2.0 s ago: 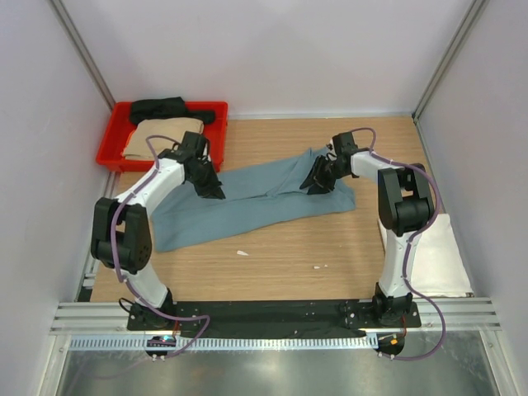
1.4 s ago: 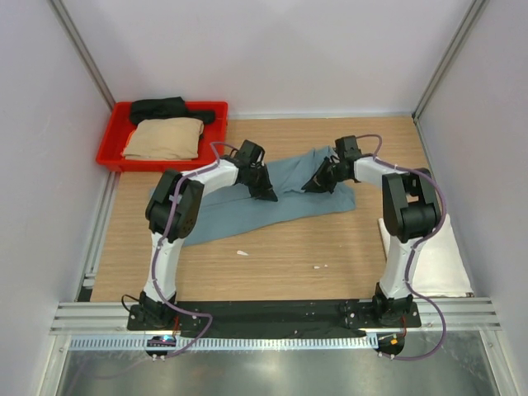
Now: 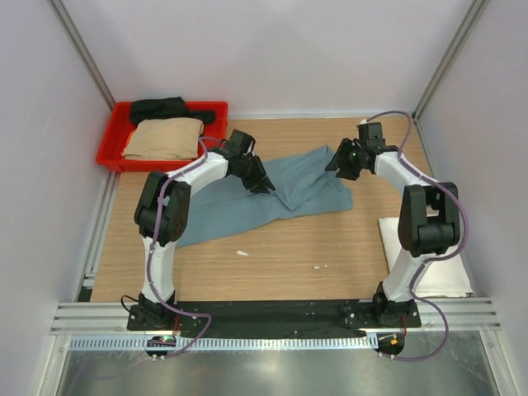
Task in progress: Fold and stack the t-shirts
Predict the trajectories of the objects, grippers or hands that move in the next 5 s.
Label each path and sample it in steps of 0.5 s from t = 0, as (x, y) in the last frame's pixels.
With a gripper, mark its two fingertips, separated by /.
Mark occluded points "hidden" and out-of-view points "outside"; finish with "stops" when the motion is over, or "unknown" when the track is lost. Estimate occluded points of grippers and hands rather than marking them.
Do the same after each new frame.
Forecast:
robot's left gripper: (270, 191)/(274, 188) (281, 194)/(284, 192) (282, 196)/(286, 193) (291, 208)/(296, 205) (285, 212)/(294, 207) (288, 210)/(295, 206) (288, 200)/(289, 200) (279, 192)/(279, 192) (275, 186)/(275, 186) (273, 183)/(273, 183) (271, 183)/(271, 183)
robot's right gripper: (326, 170)/(336, 175) (326, 177)/(331, 180) (324, 181)/(329, 184) (323, 177)/(328, 180) (323, 177)/(328, 180) (323, 177)/(327, 180) (326, 173)/(326, 173) (323, 156)/(323, 156) (316, 143)/(316, 143) (307, 134)/(307, 134) (302, 133)/(302, 133)

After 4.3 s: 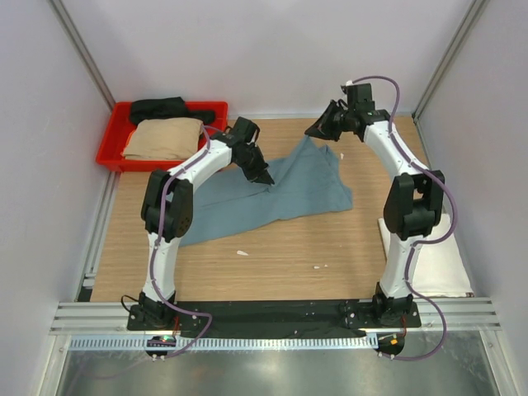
robot's left gripper: (273, 183)/(273, 183) (272, 183)/(272, 183) (271, 184)/(271, 184) (269, 188)/(270, 188) (270, 200)/(270, 200) (270, 212)/(273, 210) (264, 194)/(271, 189) (266, 196)/(271, 192) (272, 198)/(276, 195) (274, 194)/(275, 193) (273, 191)/(273, 191)
robot's right gripper: (307, 133)/(307, 133) (304, 133)/(304, 133) (301, 133)/(301, 133) (318, 155)/(318, 155) (328, 181)/(328, 181) (332, 195)/(335, 197) (326, 169)/(335, 175) (322, 169)/(328, 173) (321, 174)/(326, 178) (320, 173)/(321, 174) (320, 162)/(320, 162)

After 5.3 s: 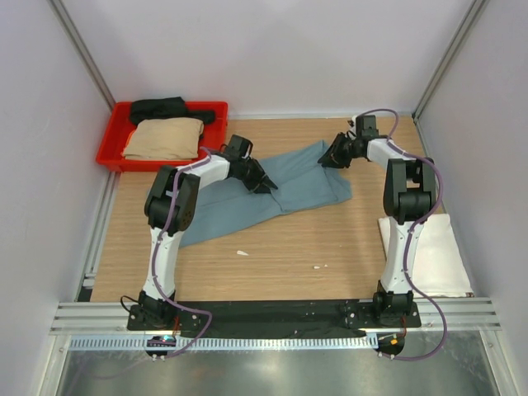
blue-grey t-shirt: (249, 196) (249, 196) (249, 197) (250, 197) (250, 198) (254, 197) (258, 197) (258, 198) (258, 200) (259, 200) (271, 202)
robot's left gripper: (273, 191)/(276, 187) (268, 190)/(272, 187) (287, 197)/(287, 197) (287, 205)/(288, 204) (284, 204)/(287, 203) (285, 221)/(286, 220) (310, 215)/(314, 214) (254, 177)/(261, 174) (216, 213)/(231, 210) (213, 228)/(228, 226) (269, 248)/(284, 246)
robot's right gripper: (319, 162)/(322, 165) (326, 160)/(332, 164) (302, 177)/(302, 177) (308, 171)/(308, 171) (317, 164)/(317, 165) (316, 192)/(316, 193) (322, 170)/(323, 170) (330, 159)/(344, 166) (291, 154)/(314, 164) (295, 164)/(318, 171) (292, 152)/(315, 153)

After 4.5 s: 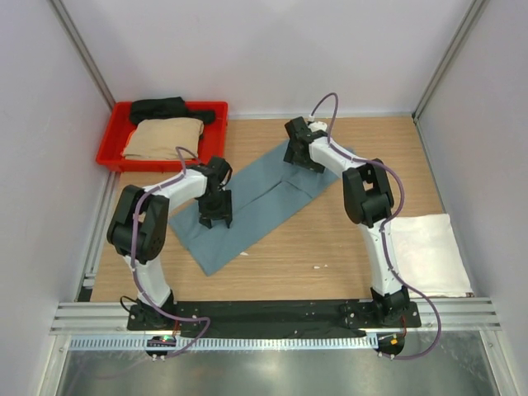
blue-grey t-shirt: (259, 200) (272, 202) (284, 203) (292, 204) stops
robot's left gripper: (214, 228)/(229, 227) (275, 249)/(290, 247) (275, 205)/(289, 200) (217, 200)/(229, 190) (219, 233)/(231, 226) (232, 240)/(244, 233) (242, 257)/(249, 254) (239, 275)/(246, 273) (241, 279)/(248, 277) (244, 278)/(252, 274) (244, 275)/(251, 272)
robot's right gripper: (295, 163)/(318, 170) (291, 152)/(315, 153) (286, 145)/(310, 143) (291, 131)/(310, 131) (282, 159)/(299, 157) (271, 145)/(293, 143) (295, 167)/(315, 167) (316, 260)/(330, 265) (321, 275)/(333, 282) (321, 279)/(329, 285) (320, 280)/(328, 285)

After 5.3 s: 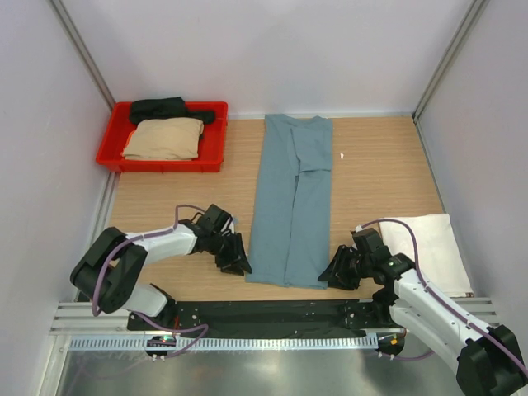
blue-grey t-shirt: (292, 204) (292, 204) (292, 205) (291, 206) (291, 194) (292, 179) (292, 175) (292, 174) (292, 174) (292, 174) (291, 180)
robot's left gripper: (244, 273)/(251, 270) (249, 272)/(252, 271) (248, 274)/(248, 274) (243, 274)/(243, 274) (266, 196)/(266, 196) (261, 180)/(261, 180) (263, 176)/(263, 176) (263, 176)/(263, 176) (250, 166)/(257, 162) (264, 194)/(266, 193) (257, 218)/(258, 218)
robot's right gripper: (319, 280)/(327, 285) (320, 280)/(327, 285) (325, 285)/(326, 286) (327, 288)/(327, 289) (329, 214)/(329, 214) (326, 185)/(327, 185) (325, 178)/(325, 178) (326, 179)/(326, 179) (333, 168)/(342, 172) (310, 184)/(314, 186) (301, 211)/(302, 212)

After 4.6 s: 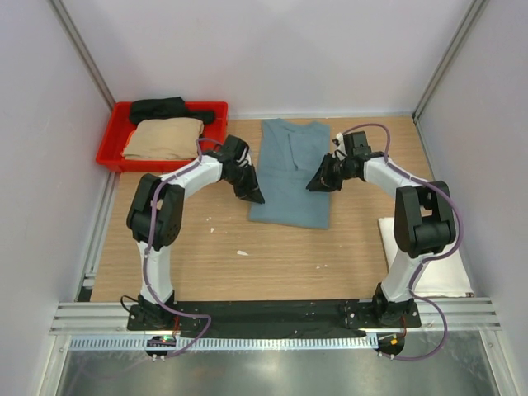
blue-grey t-shirt: (292, 174) (291, 182) (289, 190) stops
robot's left gripper: (263, 202)/(264, 201) (256, 219)/(257, 219) (261, 241)/(262, 241) (272, 199)/(273, 198) (254, 204)/(255, 204) (238, 204)/(246, 200) (240, 240)/(245, 232) (242, 240)/(246, 231) (241, 244)/(248, 236) (242, 246)/(252, 241) (246, 245)/(256, 240)
robot's right gripper: (307, 188)/(309, 189) (304, 217)/(305, 218) (320, 226)/(322, 227) (310, 199)/(312, 200) (307, 191)/(307, 191) (316, 181)/(330, 189) (327, 236)/(339, 249) (328, 238)/(335, 249) (326, 237)/(335, 246) (328, 237)/(339, 244) (320, 236)/(330, 241)

